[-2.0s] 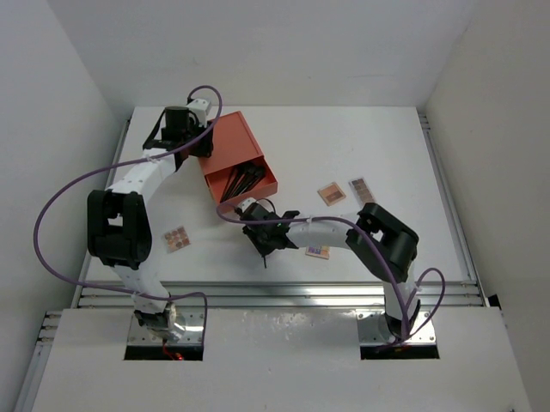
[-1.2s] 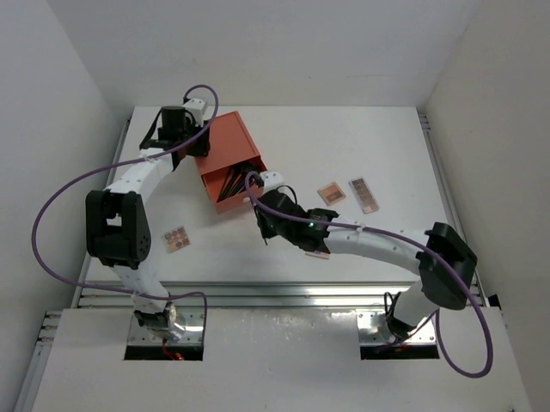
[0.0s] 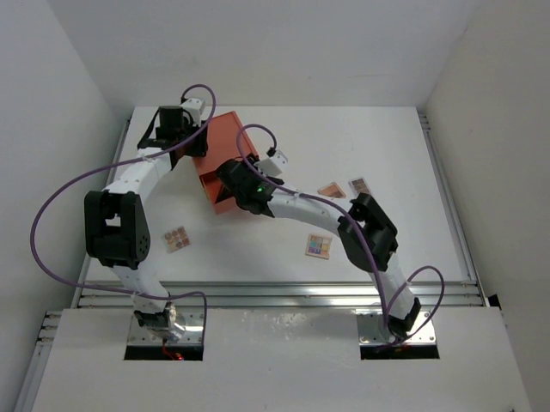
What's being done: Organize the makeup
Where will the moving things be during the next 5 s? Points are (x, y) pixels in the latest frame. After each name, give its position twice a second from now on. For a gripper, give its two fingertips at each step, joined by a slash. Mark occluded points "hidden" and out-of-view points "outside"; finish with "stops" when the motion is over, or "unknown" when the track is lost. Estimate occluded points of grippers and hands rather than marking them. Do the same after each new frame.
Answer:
red drawer: (233, 182) (232, 182) (231, 182) (224, 163) (222, 155) stops
yellow drawer: hidden hidden hidden (223, 170) (223, 170) (223, 170) (223, 170) (223, 170) (230, 181) (239, 195) (242, 200)
robot's right gripper: (235, 169)/(244, 178) (238, 180)/(238, 180) (255, 200)/(256, 200) (238, 174)/(238, 174) (234, 166)/(235, 166) (229, 194)/(242, 189) (232, 189)/(240, 186) (231, 183)/(235, 182) (235, 187)/(239, 186) (254, 223)/(258, 221) (247, 233)/(267, 219)

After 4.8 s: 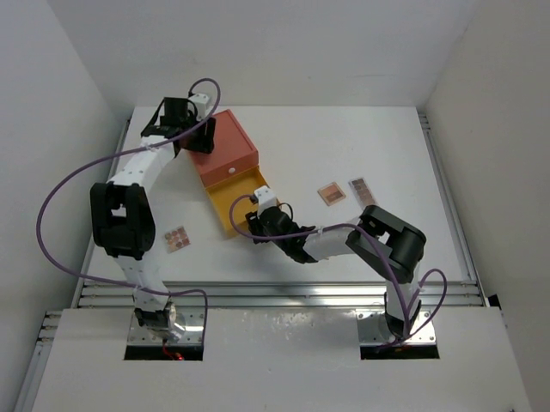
palette with round brown pans: (176, 239) (176, 239) (176, 239) (176, 239) hidden (180, 234) (200, 195) (224, 199) (242, 207) (247, 210) (247, 210)
multicolored eyeshadow palette: (319, 246) hidden hidden hidden hidden hidden (319, 246) (319, 246) (320, 246) (319, 238) (309, 219)
robot's left gripper: (196, 142)/(213, 147) (180, 118)/(207, 132) (167, 208)/(177, 235) (176, 227)/(180, 250) (173, 232)/(182, 256) (174, 231)/(182, 247) (189, 187)/(196, 206) (234, 193)/(243, 208) (239, 193)/(251, 211) (239, 157)/(256, 174) (193, 135)/(216, 145)
robot's right gripper: (250, 227)/(262, 220) (240, 240)/(262, 221) (256, 260)/(272, 235) (262, 263)/(277, 238) (263, 261)/(280, 236) (265, 257)/(283, 234) (289, 233)/(313, 217) (315, 244)/(340, 229) (309, 241)/(338, 238) (311, 241)/(332, 242) (305, 218)/(327, 216)

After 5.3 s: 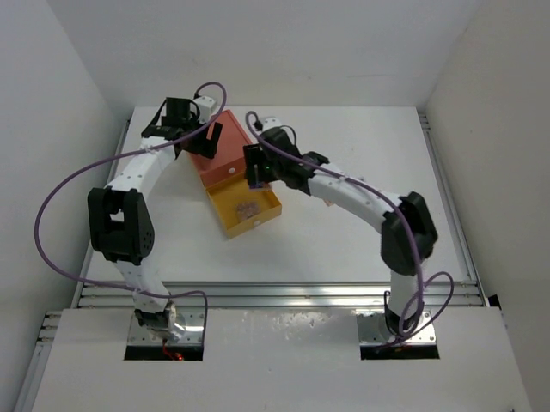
palette with round brown pans: (247, 210) (247, 210) (247, 210) (247, 210) (247, 210) (247, 210) (247, 210) (247, 210) (247, 210) (242, 212) (236, 214)
multicolored eyeshadow palette: (260, 177) (247, 201) (243, 204) (243, 204) (243, 204) (243, 204) (243, 204) (243, 204) (243, 204) (236, 203) (228, 201)
square peach palette: (332, 194) (332, 194) (332, 194) (332, 194) (332, 194) (330, 192) (324, 188) (277, 169) hidden hidden hidden
robot's right gripper: (249, 175)/(270, 170) (235, 200)/(255, 194) (229, 186)/(254, 173) (316, 177)/(340, 166) (326, 196)/(347, 184) (324, 202)/(341, 191) (321, 200)/(335, 192) (268, 174)/(284, 165) (250, 195)/(265, 184) (252, 199)/(264, 186) (243, 206)/(256, 193)

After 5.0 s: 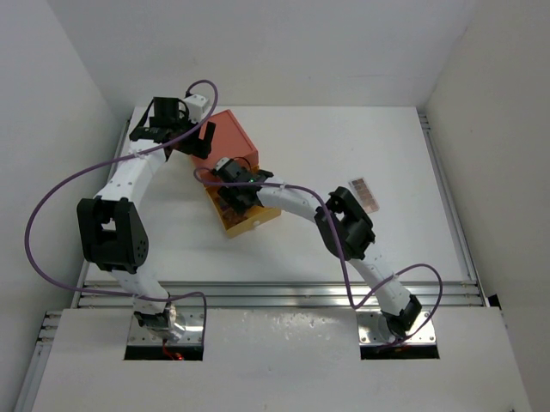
long brown eyeshadow palette: (363, 195) (363, 195) (363, 195) (363, 195) (363, 195) (364, 196) (363, 197) (357, 201) (352, 203) (348, 200) (336, 193)
robot's right gripper: (243, 206)/(255, 193) (249, 196)/(262, 185) (244, 198)/(261, 186) (236, 190)/(255, 176) (323, 158)/(351, 149) (359, 198)/(385, 193) (360, 202)/(378, 198) (351, 207)/(371, 201) (343, 205)/(364, 197) (347, 210)/(364, 204) (332, 201)/(342, 193)

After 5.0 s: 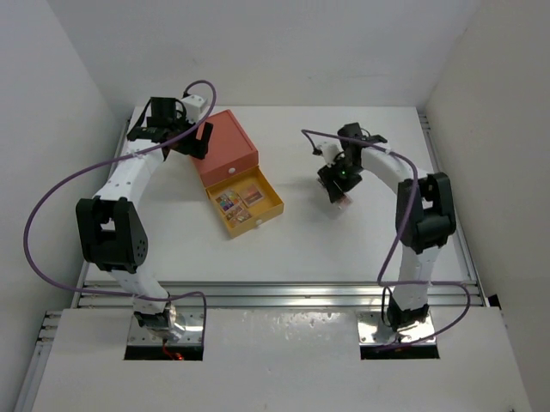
red and yellow organizer box: (218, 150) (218, 150) (218, 150) (218, 150) (218, 150) (218, 150) (218, 150) (210, 139) (207, 135) stops
red drawer: (222, 153) (222, 153) (222, 153) (222, 153) (222, 153) (222, 153) (222, 153) (213, 140) (210, 135) (210, 134) (211, 130)
yellow drawer: (244, 200) (244, 200) (244, 200) (245, 203) (245, 203) (241, 199) (232, 191) (219, 171) (214, 164) (214, 159) (212, 146)
palette with round brown pans: (238, 215) (238, 215) (238, 216) (239, 218) (239, 218) (236, 215) (228, 206) (216, 184) (211, 176) (211, 176) hidden
multicolored eyeshadow palette: (228, 201) (228, 201) (228, 201) (229, 203) (229, 203) (227, 200) (222, 193) (210, 173) (206, 166) (206, 166) hidden
square peach palette: (251, 196) (251, 196) (251, 196) hidden (252, 197) (250, 195) (244, 188) (231, 170) (226, 163) (226, 163) hidden
long brown eyeshadow palette: (335, 192) (243, 175) (248, 198) (257, 211) (257, 213) (253, 210) (244, 201) (231, 180) (226, 173) (226, 173) hidden
robot's left gripper: (183, 140)/(207, 150) (183, 142)/(207, 152) (185, 143)/(208, 153) (185, 143)/(208, 153) (184, 143)/(208, 152) (184, 143)/(207, 152) (184, 147)/(207, 156) (185, 147)/(208, 156) (179, 122)/(203, 132) (176, 125)/(197, 130) (177, 125)/(198, 130)
robot's right gripper: (332, 201)/(341, 192) (250, 180)/(248, 164) (255, 197)/(248, 183) (257, 211)/(244, 190) (239, 186)/(238, 159) (263, 219)/(263, 219) (254, 215)/(255, 215) (239, 186)/(239, 186) (243, 185)/(244, 185) (238, 181)/(239, 181) (225, 159)/(226, 159)

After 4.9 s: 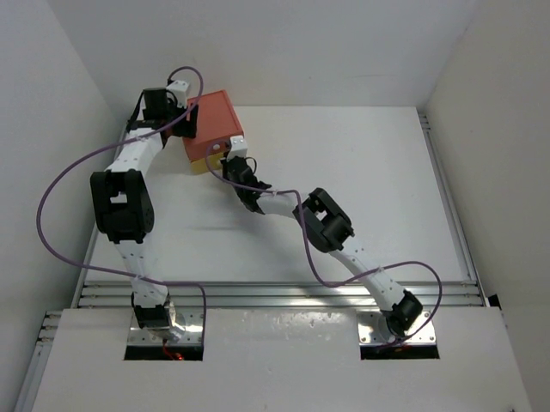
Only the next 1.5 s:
robot's left gripper: (176, 125)/(198, 130) (178, 125)/(200, 130) (134, 106)/(161, 109) (99, 167)/(129, 163)
robot's right gripper: (225, 161)/(226, 161) (242, 172)/(242, 172) (299, 169)/(329, 164) (362, 186)/(394, 188)

